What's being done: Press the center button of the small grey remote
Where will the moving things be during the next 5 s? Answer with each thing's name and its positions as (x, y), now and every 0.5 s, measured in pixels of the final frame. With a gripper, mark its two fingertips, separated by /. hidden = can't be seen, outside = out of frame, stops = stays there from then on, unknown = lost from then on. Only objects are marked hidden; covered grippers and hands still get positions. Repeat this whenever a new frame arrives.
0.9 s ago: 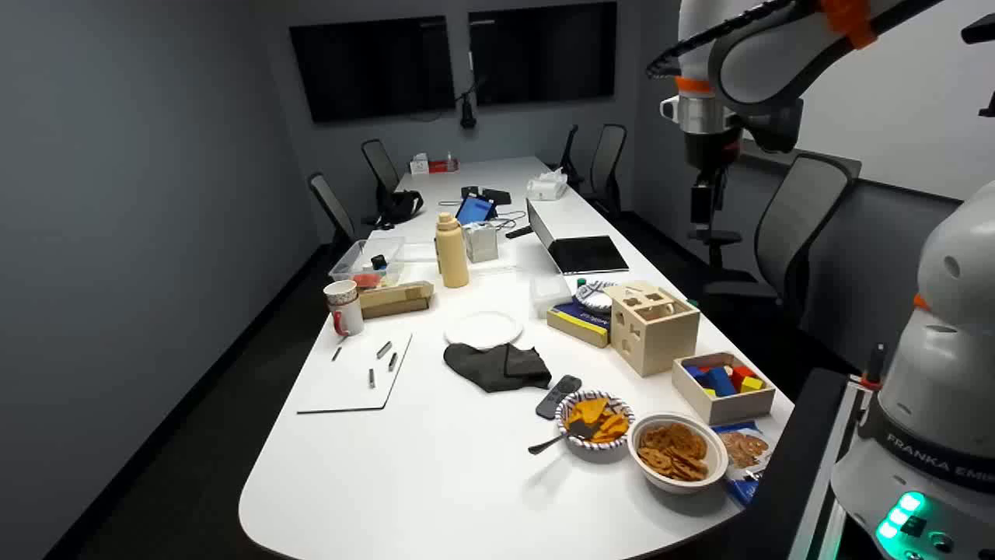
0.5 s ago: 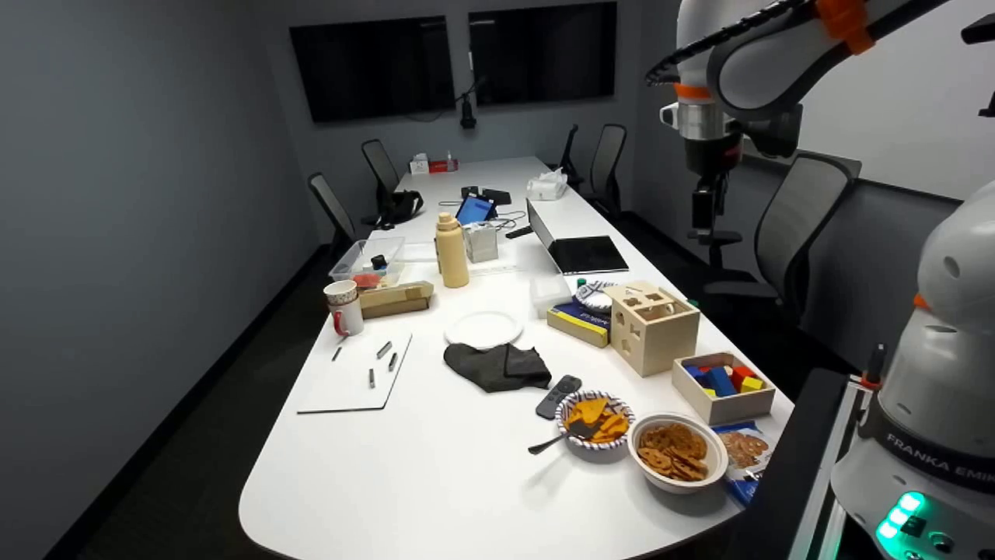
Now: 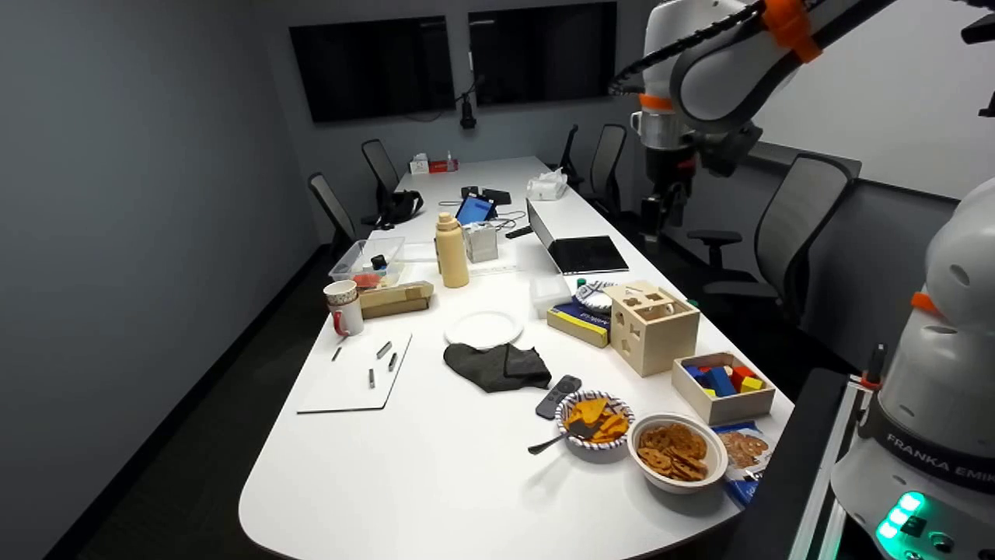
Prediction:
gripper: (674, 225)/(655, 250) (590, 269)/(560, 288) (574, 317)/(548, 328) (558, 345)/(551, 346) (559, 358)/(558, 358) (563, 371)/(563, 371) (566, 380)/(566, 380) (567, 385)/(567, 385) (564, 384)/(563, 384) stops

